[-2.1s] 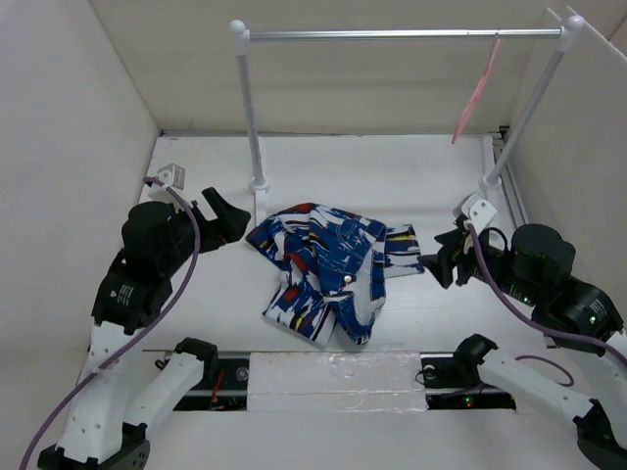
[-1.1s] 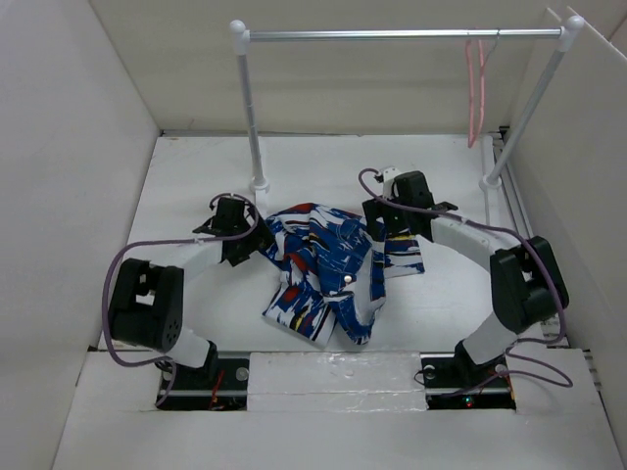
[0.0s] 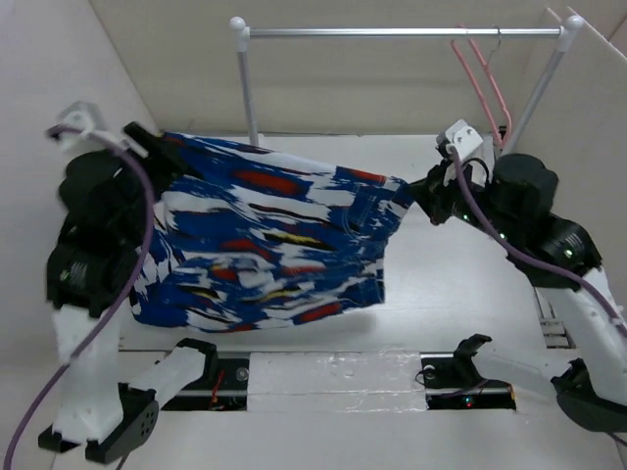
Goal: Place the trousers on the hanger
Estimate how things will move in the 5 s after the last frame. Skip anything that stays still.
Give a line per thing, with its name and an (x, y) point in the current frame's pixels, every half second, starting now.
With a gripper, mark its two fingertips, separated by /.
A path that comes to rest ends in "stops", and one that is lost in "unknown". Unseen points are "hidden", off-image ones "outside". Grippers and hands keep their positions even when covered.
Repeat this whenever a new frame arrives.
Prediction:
blue patterned trousers: (260, 238) (313, 275) (313, 275) (313, 275) (313, 275) (310, 270) (306, 263) (305, 261) (304, 250) (305, 250) (314, 254)
robot's left gripper: (152, 158)/(180, 142) (213, 232)/(247, 223) (175, 271)/(188, 248) (159, 306)/(163, 281) (150, 266)/(150, 264) (132, 199)/(133, 196) (178, 227)/(195, 210) (239, 267)/(258, 258) (249, 269)/(271, 260) (276, 228)/(297, 221) (270, 225)/(288, 217)
robot's right gripper: (405, 184)/(405, 184) (440, 196)/(466, 188) (403, 263)/(405, 261) (381, 272)/(389, 262) (386, 269)/(389, 267) (416, 237)/(418, 235) (438, 239)/(465, 235) (451, 246)/(451, 246) (445, 223)/(466, 227) (451, 261)/(454, 262) (494, 251)/(494, 251)

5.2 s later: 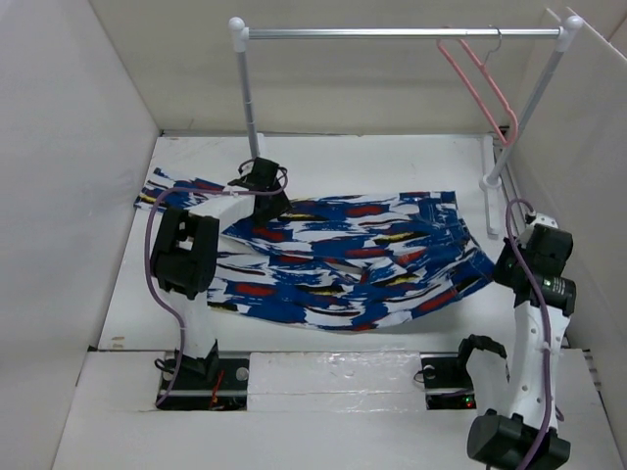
blue patterned trousers: (316, 255) (319, 259) (319, 259) (319, 259) (319, 259) (319, 259) (321, 261) (321, 261) (327, 247) (328, 244) (348, 242)
robot's left gripper: (267, 222)/(286, 213) (204, 205)/(221, 192) (144, 290)/(153, 269) (159, 264)/(177, 248) (153, 264)/(167, 255) (154, 258)/(156, 256) (130, 255)/(131, 253) (138, 240)/(140, 237) (136, 219)/(139, 217) (144, 211)/(146, 208) (136, 210)/(138, 208)
robot's right gripper: (496, 269)/(498, 270) (463, 239)/(463, 239) (376, 276)/(386, 264) (375, 283)/(385, 271) (372, 287)/(381, 274) (376, 289)/(385, 276) (403, 273)/(415, 265) (422, 272)/(433, 274) (438, 231)/(453, 237) (471, 260)/(487, 273) (507, 271)/(507, 271)

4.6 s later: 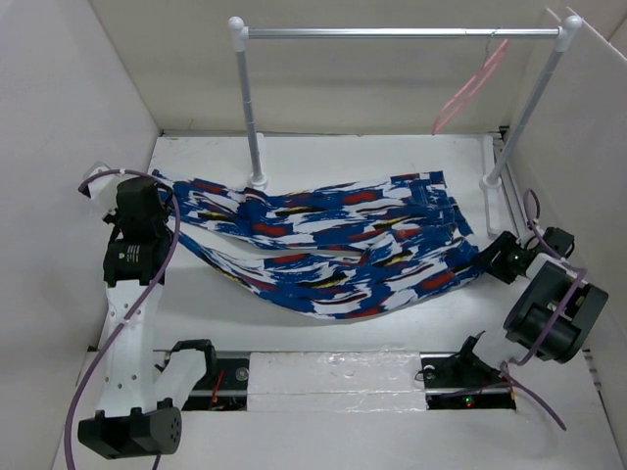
blue patterned trousers: (328, 244) (352, 241) (344, 226) (335, 212) (333, 212) (331, 212) stops
robot's left gripper: (143, 211)/(146, 209) (133, 205)/(135, 203) (144, 224)/(146, 222) (160, 191)/(162, 189) (137, 196)/(161, 181) (154, 241)/(164, 228) (170, 219)/(177, 209) (179, 208)/(181, 205) (161, 204)/(163, 202) (143, 255)/(154, 237) (214, 199)/(230, 185)
robot's right gripper: (473, 258)/(483, 267) (524, 265)/(524, 265) (525, 236)/(525, 236) (495, 178)/(496, 178) (464, 163)/(486, 170) (463, 193)/(463, 193) (402, 224)/(407, 222) (379, 244)/(384, 241) (387, 242)/(393, 239) (423, 229)/(441, 226) (436, 225)/(451, 233)

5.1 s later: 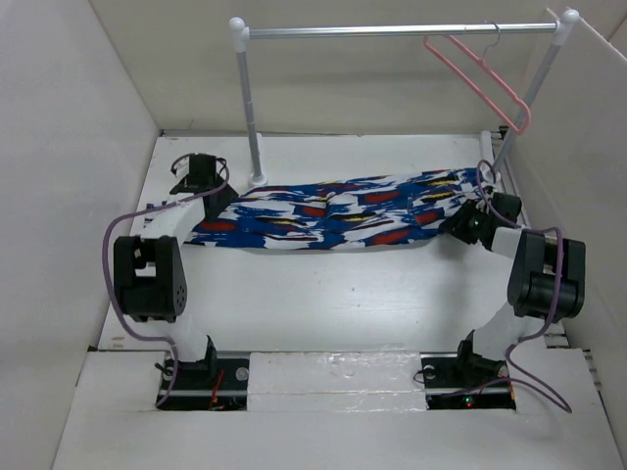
blue patterned trousers: (327, 213) (326, 225) (328, 249) (328, 253) (328, 253) (318, 246) (333, 243) (359, 255) (311, 255) (289, 265) (289, 265)
robot's left gripper: (217, 213)/(231, 200) (184, 239)/(194, 223) (187, 232)/(199, 218) (326, 242)/(329, 242) (310, 268)/(312, 268) (290, 257)/(292, 256) (333, 280)/(336, 280) (368, 286)/(374, 287) (156, 160)/(168, 148) (177, 200)/(195, 187) (202, 256)/(214, 243)
robot's right gripper: (440, 225)/(446, 230) (450, 255)/(450, 255) (468, 249)/(481, 251) (496, 261)/(510, 269) (480, 257)/(497, 276) (449, 219)/(451, 219) (486, 182)/(489, 182) (459, 171)/(462, 171) (280, 190)/(282, 189) (273, 270)/(279, 262) (429, 117)/(447, 108)

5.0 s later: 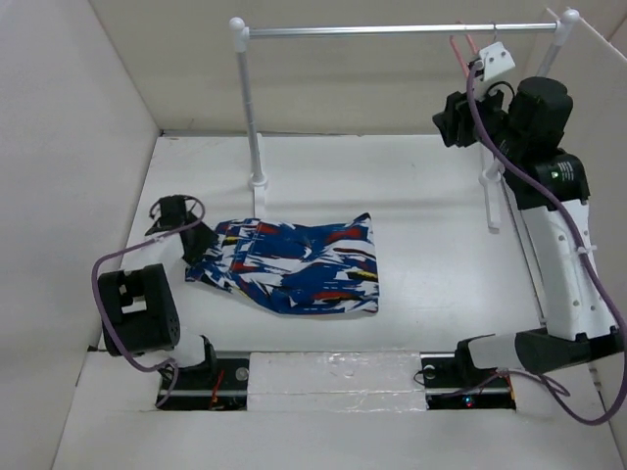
blue patterned trousers: (289, 265) (281, 267) (281, 267) (278, 266) (271, 265) stops
pink hanger: (475, 82) (478, 82) (473, 82) (471, 83) (472, 83) (471, 83) (468, 82) (471, 80) (468, 76) (463, 73) (469, 55)
robot's left gripper: (202, 256)/(214, 243) (208, 240)/(225, 223) (212, 250)/(225, 240) (208, 250)/(209, 249) (224, 226)/(230, 221) (221, 254)/(226, 249) (262, 201)/(265, 200) (328, 242)/(351, 245) (327, 258)/(348, 261) (327, 260)/(345, 262) (329, 249)/(349, 252)
robot's right gripper: (430, 117)/(447, 108) (350, 267)/(363, 252) (345, 232)/(361, 221) (370, 228)/(370, 228) (319, 235)/(322, 231) (347, 249)/(347, 249) (355, 156)/(355, 156) (471, 73)/(496, 76) (440, 75)/(451, 85) (431, 82)/(435, 87) (439, 87)/(440, 88)

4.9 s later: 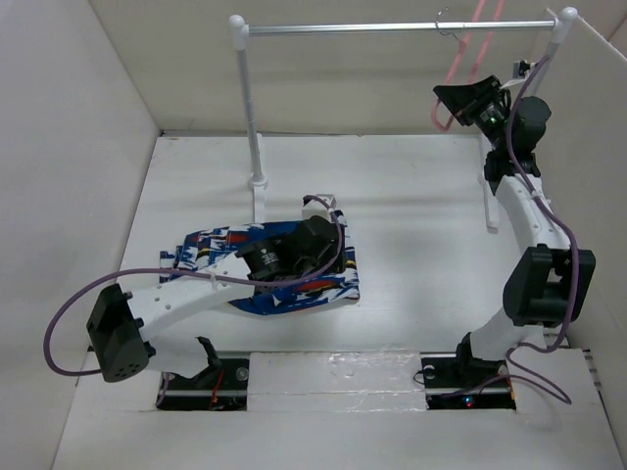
pink hanger: (470, 52) (461, 75) (450, 103) (415, 158) (414, 188) (412, 220) (413, 232) (411, 239) (392, 251) (377, 260) (359, 263)
robot's left gripper: (327, 255)/(346, 258) (347, 202)/(370, 205) (369, 167)/(393, 166) (394, 176)/(415, 173) (402, 194)/(404, 193) (400, 226)/(403, 225) (403, 230)/(407, 229) (404, 234)/(406, 234) (381, 246)/(383, 245) (365, 258)/(368, 257) (349, 258)/(352, 257)
robot's right gripper: (437, 86)/(438, 87) (436, 114)/(436, 115) (428, 147)/(429, 147) (404, 201)/(404, 201) (396, 227)/(397, 227) (390, 265)/(390, 265) (388, 269)/(388, 269) (387, 273)/(387, 273) (391, 256)/(397, 256) (381, 247)/(381, 247) (354, 255)/(355, 254)

